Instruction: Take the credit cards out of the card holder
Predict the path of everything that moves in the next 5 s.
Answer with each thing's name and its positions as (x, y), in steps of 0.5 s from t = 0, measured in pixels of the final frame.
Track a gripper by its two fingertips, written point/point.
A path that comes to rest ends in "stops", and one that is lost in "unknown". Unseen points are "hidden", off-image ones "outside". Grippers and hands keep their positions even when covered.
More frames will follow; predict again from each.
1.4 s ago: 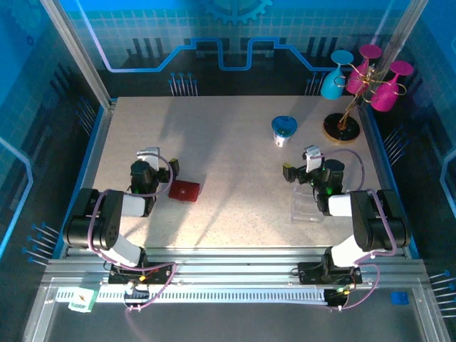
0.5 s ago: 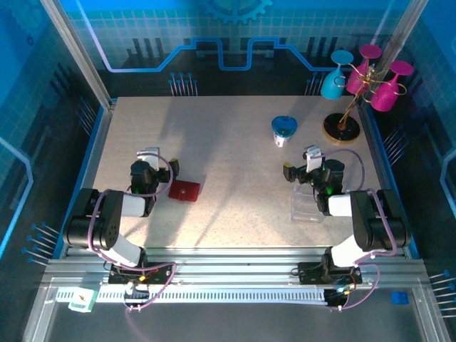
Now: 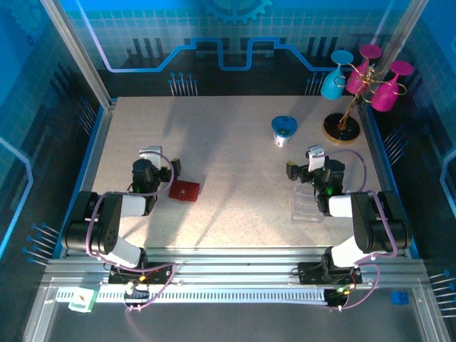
clear plastic box: (308, 203) (308, 203) (308, 203) (308, 203) (308, 203) (307, 201) (300, 200) (276, 188) (254, 172) (238, 159) (237, 160)
robot's left gripper: (151, 159)/(175, 160) (149, 146)/(174, 144) (160, 152)/(182, 147) (169, 154)/(189, 147) (172, 154)/(191, 145) (175, 151)/(194, 142) (176, 152)/(194, 142) (174, 158)/(193, 148) (171, 170)/(190, 160) (173, 178)/(191, 168) (175, 180)/(193, 170)
robot's right gripper: (290, 161)/(312, 155) (299, 150)/(323, 149) (308, 171)/(323, 177) (318, 185)/(327, 191) (320, 189)/(325, 192) (320, 189)/(324, 191) (319, 189)/(320, 189) (290, 180)/(290, 180) (253, 150)/(253, 150) (249, 149)/(249, 149) (247, 149)/(251, 149)

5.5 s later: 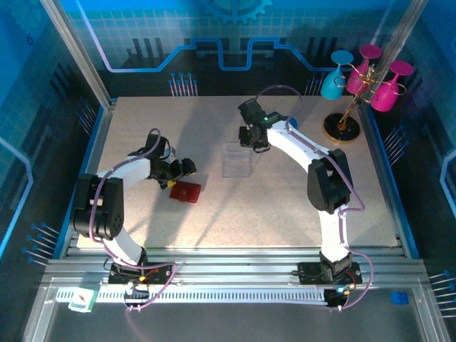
red card holder: (185, 192) (188, 193) (190, 195) (196, 195) (205, 195) (212, 194) (216, 197) (224, 204) (228, 206) (231, 208) (234, 208)
robot's left gripper: (176, 182)/(194, 173) (177, 186)/(193, 177) (182, 180)/(194, 174) (184, 198)/(198, 191) (196, 203)/(208, 198) (200, 196)/(215, 191) (206, 188)/(217, 184) (219, 196)/(228, 192) (220, 200)/(230, 195) (219, 211)/(231, 206) (223, 211)/(232, 206)
robot's right gripper: (245, 142)/(251, 143) (236, 162)/(242, 162) (228, 186)/(234, 186) (232, 182)/(237, 182) (234, 187)/(240, 187) (237, 188)/(243, 188) (229, 188)/(235, 189) (237, 193)/(243, 193) (244, 198)/(250, 198) (245, 202)/(252, 203) (246, 205)/(254, 206)

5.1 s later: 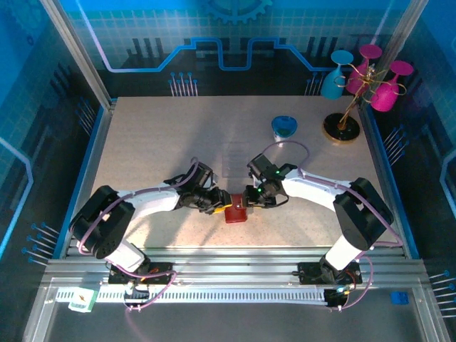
robot's right gripper: (246, 205)/(253, 206) (239, 201)/(246, 201) (234, 203)/(243, 202) (236, 206)/(244, 204) (238, 206)/(242, 205) (239, 205)/(239, 205) (244, 202)/(244, 202) (237, 202)/(243, 202) (233, 207)/(243, 205) (237, 207)/(243, 205) (239, 205)/(239, 205)

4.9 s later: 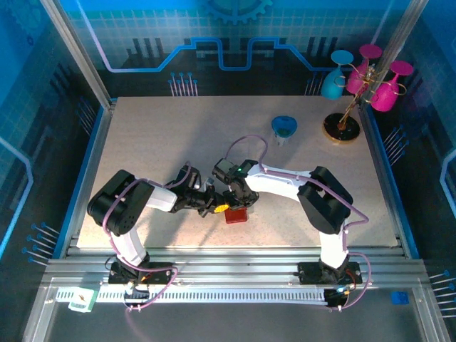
red card holder: (235, 208) (235, 207) (236, 206) (239, 203) (234, 202) (222, 199) (229, 201) (232, 202) (235, 203) stops
black credit card: hidden hidden hidden hidden (232, 204) (221, 201) (227, 202) stops
robot's left gripper: (228, 206)/(228, 206) (227, 206)/(227, 206) (225, 205)/(226, 203) (218, 192)/(224, 188) (204, 178)/(210, 174) (206, 183)/(211, 179) (227, 188)/(230, 187) (242, 201)/(244, 200) (244, 204)/(246, 204) (245, 204)/(247, 203) (234, 196)/(236, 194)
robot's right gripper: (238, 206)/(240, 205) (240, 203)/(240, 203) (249, 199)/(249, 199) (248, 190)/(248, 190) (237, 187)/(237, 187) (227, 180)/(227, 180) (248, 185)/(248, 185) (262, 194)/(262, 194) (259, 195)/(266, 196) (253, 202)/(255, 203) (252, 206)/(253, 206)

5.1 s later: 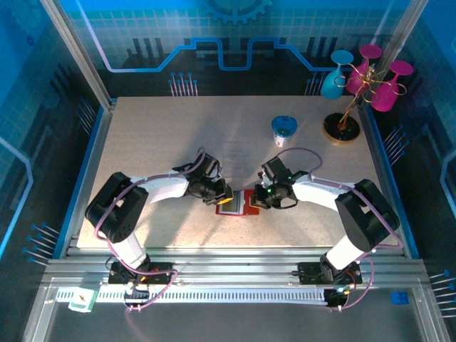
robot's left gripper: (229, 199)/(232, 198) (224, 203)/(226, 202) (220, 200)/(224, 198) (219, 196)/(223, 194) (221, 197)/(225, 195) (221, 200)/(224, 199) (222, 199)/(225, 198) stops
robot's right gripper: (252, 204)/(253, 205) (252, 204)/(252, 204) (252, 201)/(252, 201) (248, 193)/(248, 193) (240, 190)/(241, 191) (244, 195)/(245, 195) (246, 201)/(246, 202) (241, 197)/(244, 198) (236, 197)/(239, 199) (233, 199)/(237, 201) (232, 200)/(236, 202)

